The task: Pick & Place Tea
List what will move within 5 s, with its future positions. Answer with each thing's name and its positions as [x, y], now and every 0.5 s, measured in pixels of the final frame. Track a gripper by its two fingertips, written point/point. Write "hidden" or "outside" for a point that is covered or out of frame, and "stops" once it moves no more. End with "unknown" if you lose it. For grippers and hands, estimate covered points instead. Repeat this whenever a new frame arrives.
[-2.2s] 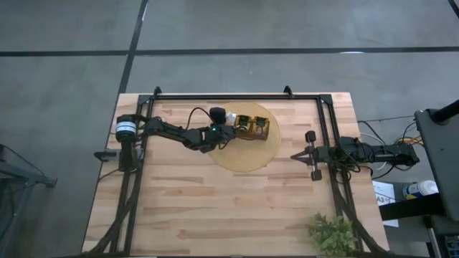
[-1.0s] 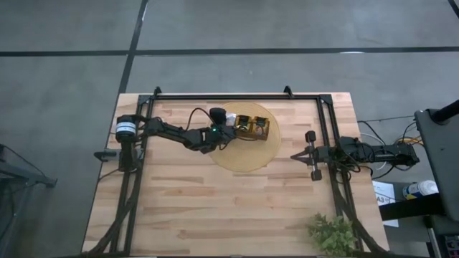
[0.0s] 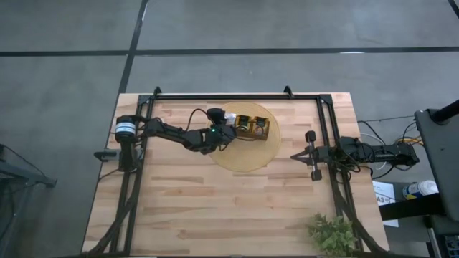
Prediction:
robot's left gripper: [224, 111]/[226, 118] [219, 108]/[222, 114] [224, 112]/[225, 118] [223, 112]/[225, 118] [224, 111]/[225, 118] [226, 113]/[227, 119] [227, 112]/[229, 122] [224, 111]/[227, 122] [215, 109]/[224, 122] [220, 111]/[224, 117] [226, 125]/[226, 125]

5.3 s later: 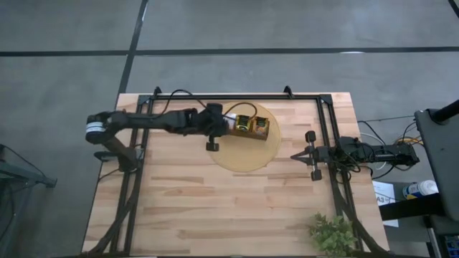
robot's left gripper: [226, 126]/[226, 126] [227, 123]/[227, 123] [228, 126]/[228, 126] [228, 127]/[228, 127] [229, 129]/[229, 129] [229, 121]/[229, 121] [230, 121]/[230, 121] [230, 121]/[230, 123] [226, 110]/[228, 117] [222, 113]/[222, 114] [228, 124]/[228, 124]

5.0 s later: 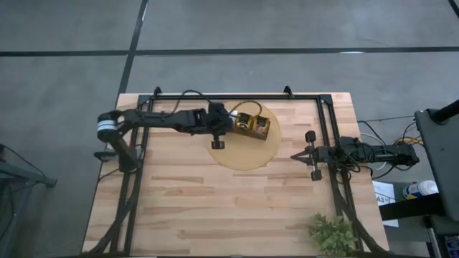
robot's left gripper: [228, 124]/[228, 124] [232, 120]/[232, 120] [234, 122]/[234, 122] [234, 124]/[234, 124] [234, 123]/[234, 123] [235, 121]/[235, 121] [228, 125]/[228, 125] [208, 138]/[208, 138] [194, 143]/[194, 143] [186, 145]/[186, 145] [182, 148]/[182, 148]

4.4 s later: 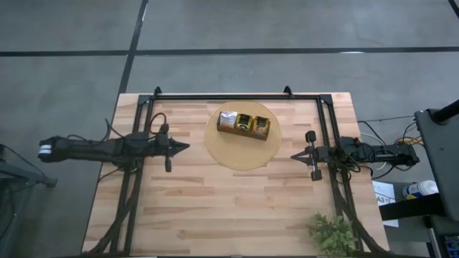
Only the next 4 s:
robot's left gripper: [188, 144]/[188, 144] [182, 148]/[182, 148] [181, 153]/[181, 153] stops

